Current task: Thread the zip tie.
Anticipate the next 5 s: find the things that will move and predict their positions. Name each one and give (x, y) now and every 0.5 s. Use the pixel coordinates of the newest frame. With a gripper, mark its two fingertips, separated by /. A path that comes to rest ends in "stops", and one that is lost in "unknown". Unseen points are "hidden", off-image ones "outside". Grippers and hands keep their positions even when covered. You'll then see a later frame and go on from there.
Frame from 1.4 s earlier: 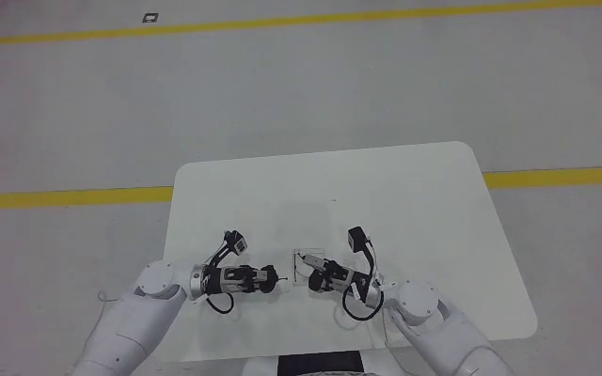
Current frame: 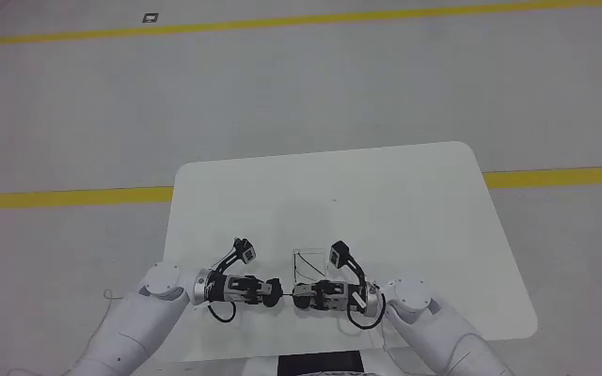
black zip tie: (276, 294) (276, 294) (276, 294) (276, 294) (276, 294) (276, 292) (277, 289) (278, 285) (276, 282) stops
robot's right gripper: (292, 290)/(292, 296) (290, 291)/(290, 294) (293, 289)/(293, 292) (290, 293)/(290, 295) (289, 292)/(289, 297) (289, 294)/(289, 294) (290, 290)/(290, 290) (292, 282)/(292, 282) stops

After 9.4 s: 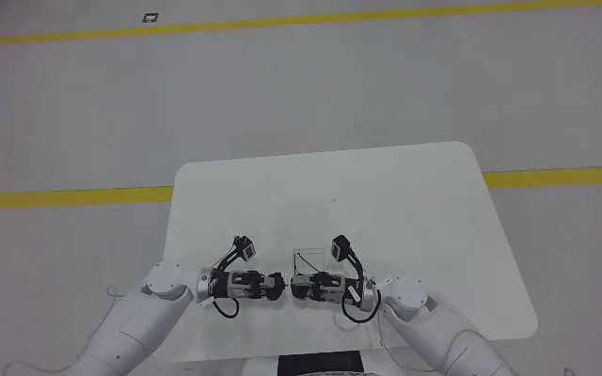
black zip tie: (270, 285) (268, 285) (259, 271) (255, 265) (252, 262) stops
robot's left gripper: (284, 285)/(284, 285) (283, 285)/(283, 285) (271, 265)/(271, 265) (268, 265)/(268, 265) (263, 257)/(263, 257) stops
robot's right gripper: (291, 281)/(291, 283) (316, 259)/(312, 286) (317, 259)/(312, 287) (317, 259)/(312, 287) (317, 259)/(312, 287) (293, 266)/(314, 280) (287, 269)/(317, 275) (285, 273)/(326, 265) (286, 273)/(329, 257) (286, 280)/(329, 257) (286, 280)/(329, 257)

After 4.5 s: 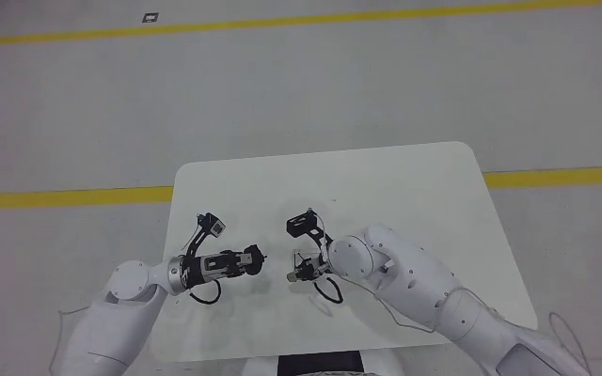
robot's right gripper: (286, 280)/(329, 257) (286, 280)/(329, 257) (285, 280)/(328, 256) (278, 282)/(320, 251) (281, 286)/(321, 254) (286, 284)/(325, 251) (302, 271)/(310, 264) (309, 265)/(310, 264) (308, 265)/(311, 263) (305, 268)/(313, 262) (303, 269)/(311, 263)

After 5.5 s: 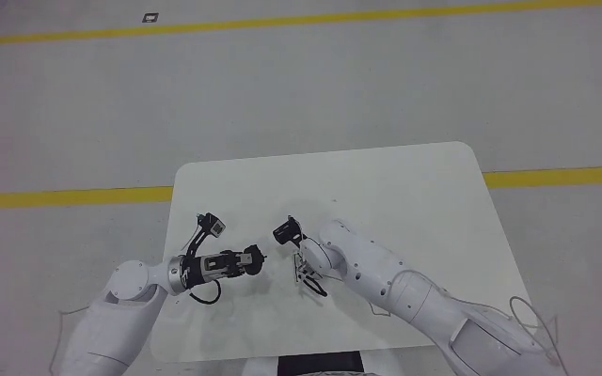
black zip tie: (249, 259) (249, 259) (249, 259) (249, 259) (249, 259) (249, 259) (251, 250) (252, 241) stops
black zip tie: (310, 265) (310, 265) (305, 261) (298, 254) (293, 245) (287, 234) (284, 229) (281, 224) (278, 220) (276, 217) (273, 215)
robot's left gripper: (263, 257)/(263, 257) (263, 257)/(263, 257) (263, 257)/(263, 257) (263, 257)/(263, 257) (263, 257)/(263, 257) (263, 257)/(263, 257) (262, 238)/(262, 238) (263, 229)/(263, 229) (268, 231)/(267, 231) stops
robot's right gripper: (305, 270)/(314, 263) (310, 265)/(310, 265) (302, 265)/(303, 265) (297, 254)/(298, 254) (290, 247)/(291, 246) (286, 234)/(287, 234) (286, 226)/(286, 226) (279, 221)/(279, 221) (278, 216)/(279, 216) (278, 212)/(279, 212) (273, 212)/(274, 212)

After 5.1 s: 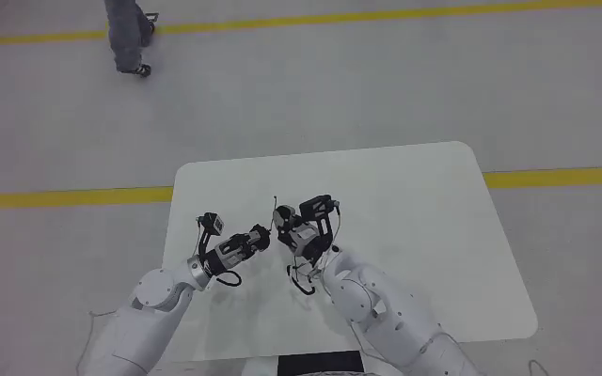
black zip tie: (273, 214) (273, 214) (273, 214) (273, 215) (272, 217) (272, 219) (272, 222) (272, 224) (278, 239) (280, 244) (280, 245)
robot's right gripper: (274, 212)/(274, 212) (274, 212)/(274, 212) (274, 211)/(275, 211) (274, 212)/(274, 211) (275, 213)/(275, 213) (272, 217)/(272, 217) (272, 218)/(272, 218) (270, 222)/(271, 222) (263, 225)/(283, 216) (264, 233)/(304, 214) (271, 225)/(311, 209)

